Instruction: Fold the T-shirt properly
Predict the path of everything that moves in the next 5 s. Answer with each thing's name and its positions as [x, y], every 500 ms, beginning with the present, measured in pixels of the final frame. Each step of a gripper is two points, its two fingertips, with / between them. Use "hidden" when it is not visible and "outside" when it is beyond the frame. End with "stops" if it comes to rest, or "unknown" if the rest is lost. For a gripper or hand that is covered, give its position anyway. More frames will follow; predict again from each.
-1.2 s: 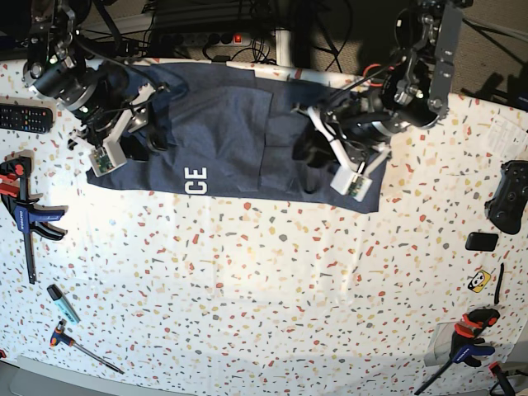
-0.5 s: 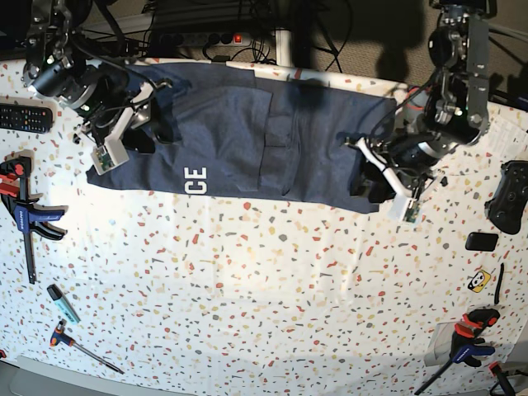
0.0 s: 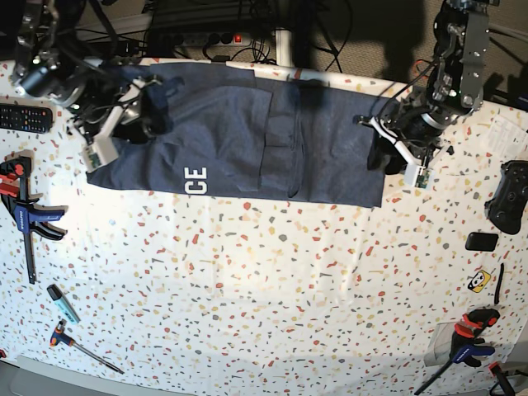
navy T-shirt with white lettering: [236, 135] [236, 135] [236, 135] [238, 135] [232, 138] [214, 144] [269, 150] [290, 153] [299, 153] stops
robot's left gripper: [383, 170]/[369, 166] [383, 169]/[369, 165] [383, 170]/[369, 166] [383, 170]/[369, 166] [383, 170]/[369, 166] [384, 165]/[370, 160] [382, 152]/[368, 147] [381, 149]/[368, 144] [398, 149]/[384, 143] [435, 187]/[420, 182] [382, 124]/[369, 118]
robot's right gripper: [170, 136]/[155, 147] [116, 134]/[84, 148] [105, 142]/[80, 146] [149, 137]/[129, 142] [148, 141]/[147, 141] [118, 164]/[116, 164] [239, 179]/[236, 180] [338, 171]/[336, 173] [401, 156]/[382, 176] [326, 215]/[306, 229] [282, 211]/[282, 211]

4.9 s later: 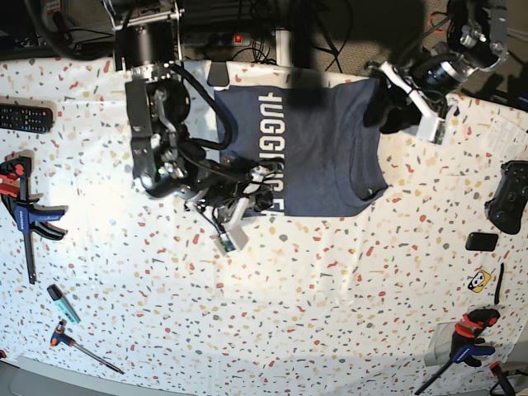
navy T-shirt with white lettering: [300, 151] [300, 149] [300, 149] [303, 153] [308, 163] [314, 172] [316, 176] stops
robot's left gripper: [381, 131]/[367, 124] [394, 137]/[382, 134] [385, 132]/[373, 125] [343, 101]/[331, 95] [359, 170]/[347, 166] [371, 234]/[359, 231] [401, 235]/[390, 233] [434, 189]/[434, 189] [447, 100]/[447, 100] [426, 16]/[426, 16] outside
robot's right gripper: [284, 215]/[284, 215] [277, 208]/[277, 208] [276, 208]/[276, 208] [276, 208]/[275, 208] [278, 185]/[278, 186] [307, 161]/[307, 161] [305, 182]/[305, 182] [272, 141]/[272, 141] [198, 74]/[198, 74] outside outside

